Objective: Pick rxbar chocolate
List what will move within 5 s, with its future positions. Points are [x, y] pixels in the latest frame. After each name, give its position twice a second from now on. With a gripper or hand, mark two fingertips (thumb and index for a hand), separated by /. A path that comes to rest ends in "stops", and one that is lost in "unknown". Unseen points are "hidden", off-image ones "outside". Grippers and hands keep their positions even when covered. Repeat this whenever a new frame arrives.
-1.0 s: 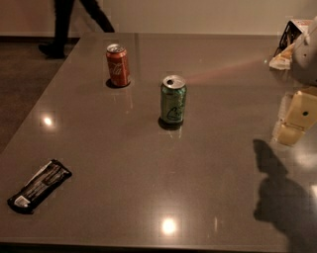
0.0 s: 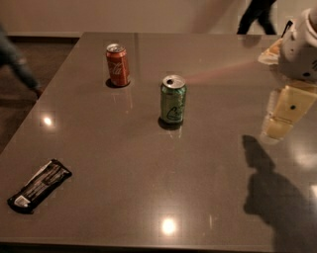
robot gripper: [268, 141]/[261, 60] [232, 133]/[217, 54] [202, 127]/[179, 49] [174, 130]/[143, 54] [147, 142]/[109, 72] [123, 159]/[80, 94] [100, 180]/[57, 118] [85, 193]/[45, 133] [75, 200]/[38, 143] [73, 206]/[38, 150] [68, 208]/[37, 158]
human hand: outside [97, 11]/[91, 15] [182, 22]/[175, 26] [294, 27]/[290, 33] outside outside outside outside outside outside outside

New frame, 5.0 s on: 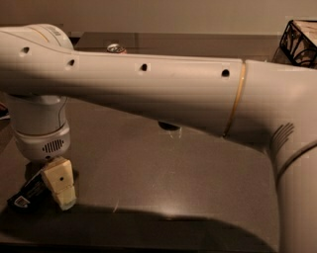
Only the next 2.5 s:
black rxbar chocolate bar: [40, 186] [39, 188] [44, 183] [56, 168] [75, 139] [77, 124]
robot gripper: [68, 208]/[37, 158] [59, 198]/[44, 175] [61, 186]/[54, 173] [73, 171]/[66, 158] [91, 144]/[86, 132] [95, 131]/[89, 118]

